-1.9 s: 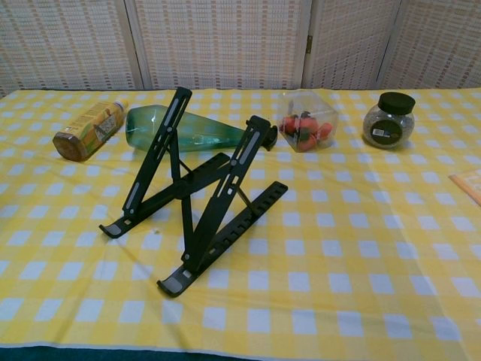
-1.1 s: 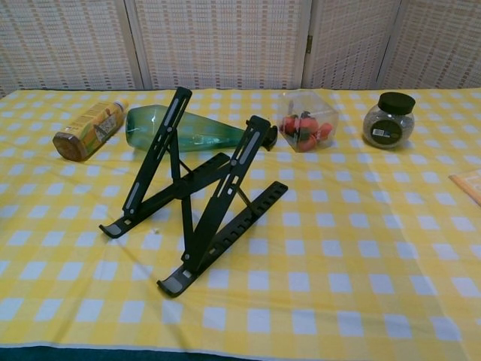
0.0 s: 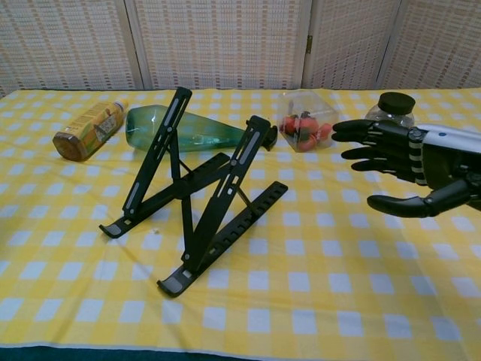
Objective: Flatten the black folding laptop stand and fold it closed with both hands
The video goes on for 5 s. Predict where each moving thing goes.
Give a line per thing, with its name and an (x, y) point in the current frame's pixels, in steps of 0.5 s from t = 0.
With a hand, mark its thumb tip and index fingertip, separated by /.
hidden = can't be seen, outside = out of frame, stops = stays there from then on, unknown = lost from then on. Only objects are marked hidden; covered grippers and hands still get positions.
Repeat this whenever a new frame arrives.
black folding laptop stand: (198, 196) (198, 196) (197, 195) (184, 195) (169, 199) (161, 203) (159, 208) stops
left robot hand: outside outside outside (32, 188)/(66, 104) (74, 195)/(108, 121) (90, 200)/(123, 133) (104, 208)/(134, 152) (118, 204)/(141, 168) (112, 205)/(138, 178) (111, 199)/(135, 180) (113, 200)/(135, 180)
right robot hand: (368, 200)/(333, 128) (313, 191)/(293, 132) (255, 181)/(240, 127) (215, 188)/(193, 120) (184, 222)/(154, 136) (169, 252)/(141, 164) (166, 270)/(141, 182) (173, 272)/(146, 184) (177, 273)/(147, 187) (182, 272)/(150, 188) (186, 272)/(153, 188)

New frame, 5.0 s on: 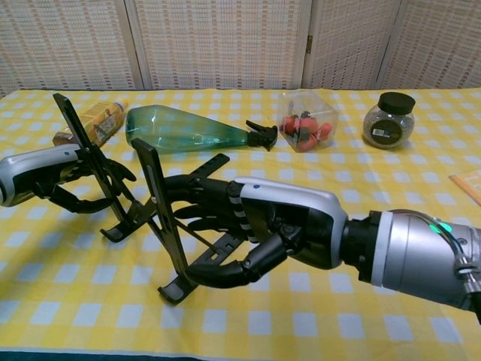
black folding laptop stand: (162, 208) (166, 211) (165, 212) (163, 213) (163, 214) (166, 213) (183, 211) (204, 220) (204, 222) (204, 222) (215, 229)
left robot hand: (113, 200)/(135, 180) (114, 205)/(139, 186) (112, 206)/(137, 185) (110, 206)/(136, 185) (103, 201)/(130, 173) (85, 194)/(111, 138) (78, 187)/(104, 131) (83, 183)/(109, 124) (116, 187)/(152, 126) (139, 199)/(181, 138) (152, 217)/(197, 151)
right robot hand: (186, 272)/(153, 188) (196, 262)/(167, 181) (193, 249)/(173, 187) (187, 244)/(174, 198) (180, 244)/(169, 192) (166, 226)/(167, 148) (189, 168)/(207, 105) (297, 124)/(307, 57) (342, 124)/(327, 19) (328, 171)/(292, 78) (328, 177)/(292, 88)

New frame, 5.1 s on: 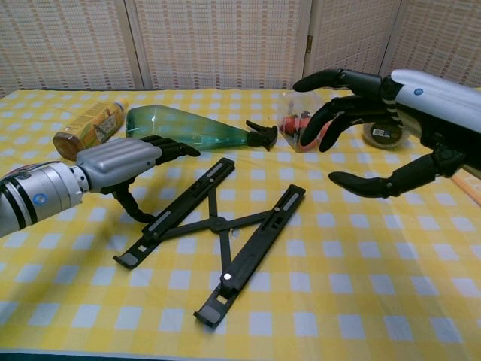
black folding laptop stand: (217, 231) (243, 246) (243, 246) (243, 246) (244, 246) (245, 247) (240, 249) (236, 252) stops
left robot hand: (154, 220)/(200, 154) (186, 241)/(239, 168) (184, 215)/(235, 149) (195, 217)/(246, 154) (196, 219)/(245, 155) (198, 221)/(247, 157) (202, 226)/(250, 159) (205, 229)/(253, 159) (185, 216)/(229, 143) (168, 210)/(207, 136) (160, 210)/(198, 137)
right robot hand: (329, 177)/(293, 87) (335, 188)/(296, 102) (338, 221)/(310, 191) (316, 247)/(308, 235) (310, 263)/(305, 251) (301, 267)/(293, 255) (284, 265)/(277, 253) (267, 261)/(259, 250) (271, 276)/(211, 236) (264, 276)/(190, 237) (251, 272)/(191, 243)

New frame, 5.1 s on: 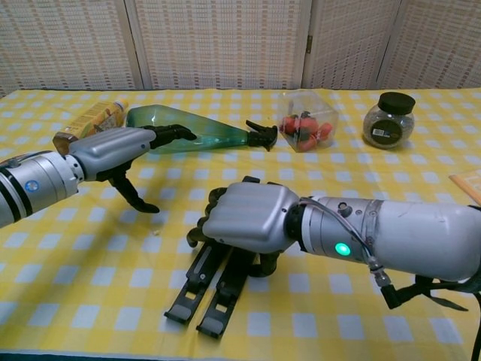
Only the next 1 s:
left robot hand: (159, 211)/(196, 138) (158, 206)/(194, 132) (125, 180)/(153, 101)
right robot hand: (249, 271)/(192, 244) (247, 267)/(206, 247) (295, 217)/(231, 155)

